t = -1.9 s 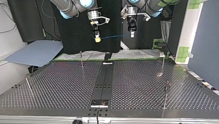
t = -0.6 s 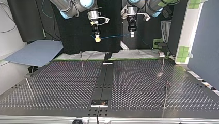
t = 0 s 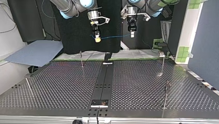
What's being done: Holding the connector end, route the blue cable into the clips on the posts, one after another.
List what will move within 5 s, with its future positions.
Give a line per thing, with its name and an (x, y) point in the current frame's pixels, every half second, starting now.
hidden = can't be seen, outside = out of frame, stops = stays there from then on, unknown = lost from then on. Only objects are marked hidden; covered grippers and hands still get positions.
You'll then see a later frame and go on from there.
blue cable: (124, 36) (124, 36) (124, 36) (124, 36) (124, 36) (124, 36) (124, 35) (125, 34) (125, 34) (125, 34) (128, 39)
robot's left gripper: (132, 36) (132, 36) (132, 36) (132, 36) (132, 36) (132, 36) (132, 35) (132, 35) (132, 35) (132, 35) (137, 40)
robot's right gripper: (98, 39) (98, 39) (98, 39) (98, 39) (98, 39) (98, 39) (101, 36) (102, 33) (102, 33) (102, 34) (103, 41)

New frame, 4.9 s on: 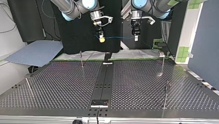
blue cable: (127, 38) (130, 42) (133, 47) (136, 52) (140, 57) (145, 62) (150, 67) (153, 70) (155, 73) (155, 75) (156, 78)
robot's left gripper: (136, 39) (144, 44) (149, 49) (151, 56) (156, 59) (162, 66) (174, 73) (174, 78) (178, 82) (179, 86) (181, 91)
robot's right gripper: (102, 39) (104, 46) (107, 51) (111, 56) (116, 61) (119, 66) (118, 69) (124, 73) (125, 75) (124, 77) (122, 78)

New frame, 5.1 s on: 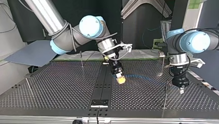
blue cable: (156, 78) (156, 80) (156, 82) (156, 84) (156, 84) (156, 84) (155, 83) (154, 82) (153, 80) stops
robot's left gripper: (181, 91) (181, 94) (184, 98) (185, 99) (186, 100) (185, 96) (183, 91) (174, 80) (174, 75) (170, 70) (171, 74)
robot's right gripper: (121, 78) (119, 80) (117, 87) (114, 91) stops

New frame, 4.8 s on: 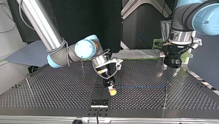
robot's left gripper: (170, 71) (171, 76) (170, 75) (171, 75) (171, 75) (161, 75) (155, 78) (153, 81) (149, 86) (151, 92) (151, 90)

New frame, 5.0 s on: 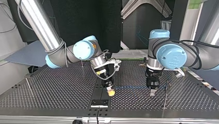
blue cable: (153, 79) (153, 79) (153, 79) (153, 79) (153, 78) (153, 77) (152, 74) (151, 72) (149, 70) (148, 68) (147, 67)
robot's left gripper: (151, 90) (151, 91) (151, 91) (151, 91) (147, 88) (143, 85) (138, 79) (135, 74) (124, 67) (122, 65) (119, 60)
robot's right gripper: (112, 90) (112, 90) (112, 90) (112, 90) (112, 88) (109, 85) (108, 82) (105, 74) (102, 66) (98, 62) (96, 58)

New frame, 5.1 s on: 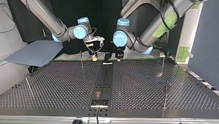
blue cable: (146, 67) (145, 65) (144, 64) (142, 64) (141, 63) (139, 63) (137, 63) (135, 64) stops
robot's left gripper: (118, 60) (115, 54) (111, 50) (107, 46) (102, 43) (96, 41) (91, 42) (91, 44) (89, 45) (88, 48) (88, 49)
robot's right gripper: (95, 57) (94, 53) (91, 50) (89, 45) (84, 43) (77, 43) (73, 44) (68, 43) (69, 46) (68, 47) (68, 47)

